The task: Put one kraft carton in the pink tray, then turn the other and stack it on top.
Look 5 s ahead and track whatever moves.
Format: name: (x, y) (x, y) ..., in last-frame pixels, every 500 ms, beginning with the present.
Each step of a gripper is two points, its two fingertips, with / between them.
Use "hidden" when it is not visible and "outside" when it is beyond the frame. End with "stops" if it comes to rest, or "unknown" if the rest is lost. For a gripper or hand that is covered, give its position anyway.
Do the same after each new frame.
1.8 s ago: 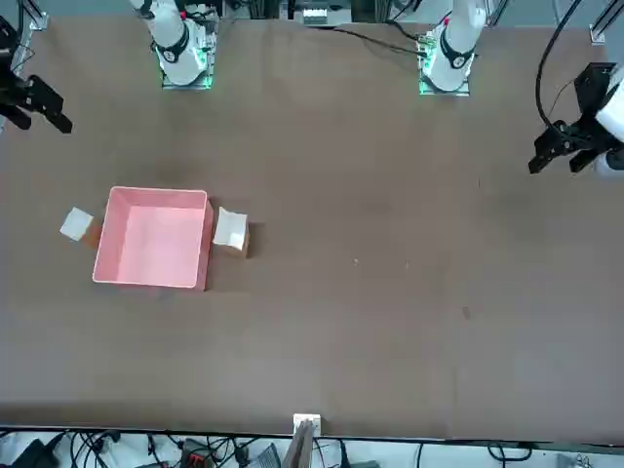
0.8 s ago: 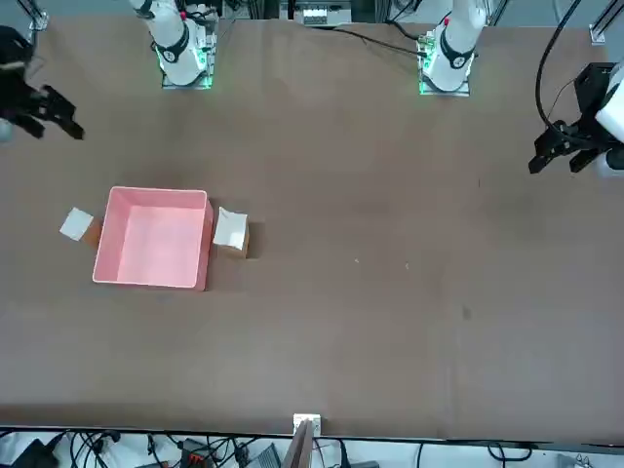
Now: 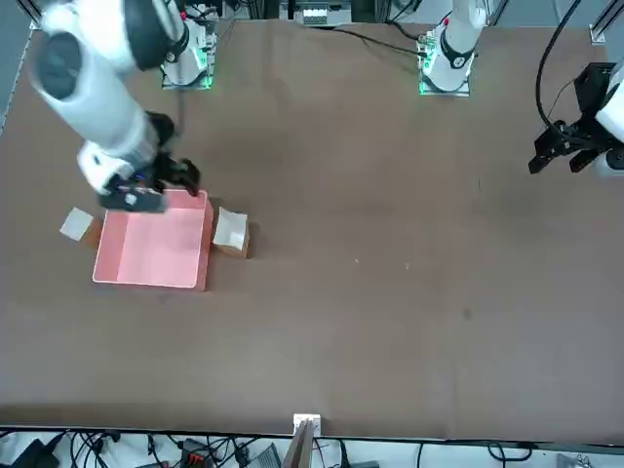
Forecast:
large white-topped kraft carton: (232, 233) (232, 233) (232, 233) (232, 233) hidden hidden (233, 242) (187, 238) (150, 232) (140, 230) (145, 228)
left gripper: (196, 193)/(161, 191) (251, 216)/(215, 216) (254, 224)/(219, 224) (256, 230)/(221, 230) (254, 233)/(222, 233) (247, 233)/(227, 233) (245, 235)/(226, 235) (198, 225)/(182, 226) (159, 216)/(147, 219) (148, 214)/(137, 219) (153, 209)/(138, 219)

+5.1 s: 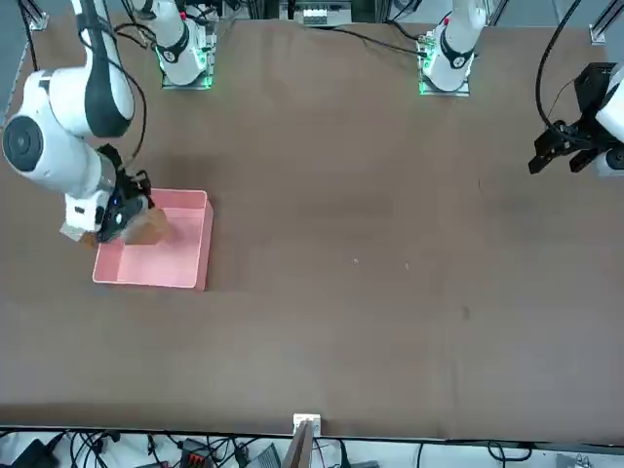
large white-topped kraft carton: (145, 226) (141, 228) (141, 233) (144, 236) (146, 236) (149, 232) (152, 219) (151, 216) stops
left gripper: (153, 207)/(137, 218) (143, 209)/(126, 220) (140, 215)/(121, 224) (143, 218)/(119, 226) (145, 219)/(121, 228) (148, 207)/(137, 233) (137, 193)/(124, 232) (115, 179)/(100, 216) (92, 179)/(68, 208) (79, 182)/(50, 200) (77, 205)/(49, 212)

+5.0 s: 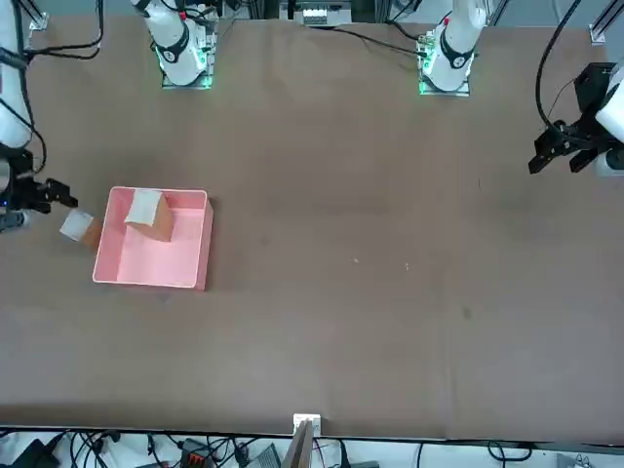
small white-topped kraft carton: (83, 228) (83, 228) (83, 228) (83, 228) (83, 228) (83, 230) (83, 232) (77, 233) (64, 220) (59, 208) (77, 203)
left gripper: (77, 205)/(49, 212) (84, 222)/(60, 221) (86, 226)/(65, 223) (89, 229)/(70, 225) (92, 233)/(74, 227) (97, 235)/(80, 228) (96, 234)/(84, 229) (88, 233)/(78, 228) (75, 216)/(65, 211) (69, 200)/(58, 197) (84, 189)/(73, 191)

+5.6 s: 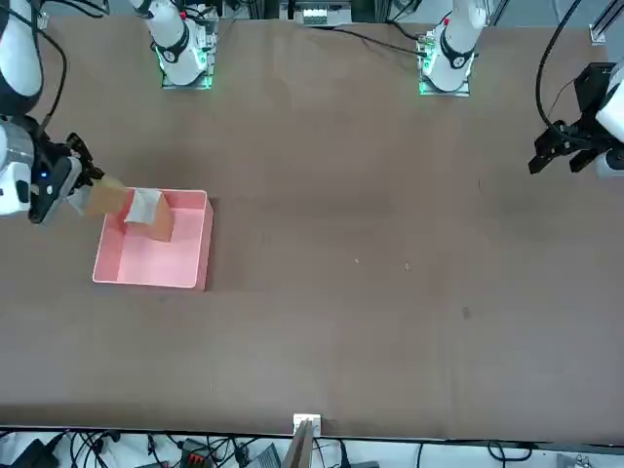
small white-topped kraft carton: (98, 197) (118, 189) (132, 196) (132, 205) (133, 211) (139, 212) (148, 210) stops
left gripper: (102, 175)/(91, 184) (122, 168)/(105, 178) (134, 174)/(114, 185) (133, 184)/(112, 197) (134, 193)/(112, 205) (139, 194)/(120, 207) (139, 182)/(128, 208) (131, 175)/(115, 208) (143, 168)/(117, 200) (174, 159)/(142, 183) (188, 156)/(153, 172)

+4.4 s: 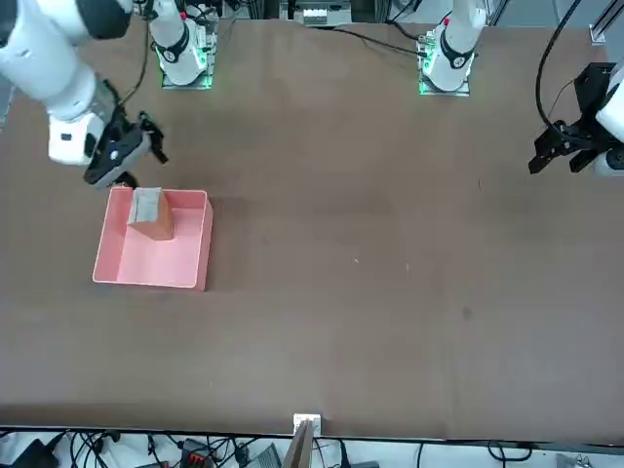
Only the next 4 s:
left gripper: (166, 161)/(135, 187) (198, 152)/(163, 171) (160, 168)/(124, 175) (119, 161)/(81, 163) (89, 144)/(50, 142) (76, 126)/(35, 125) (73, 118)/(32, 118) stops

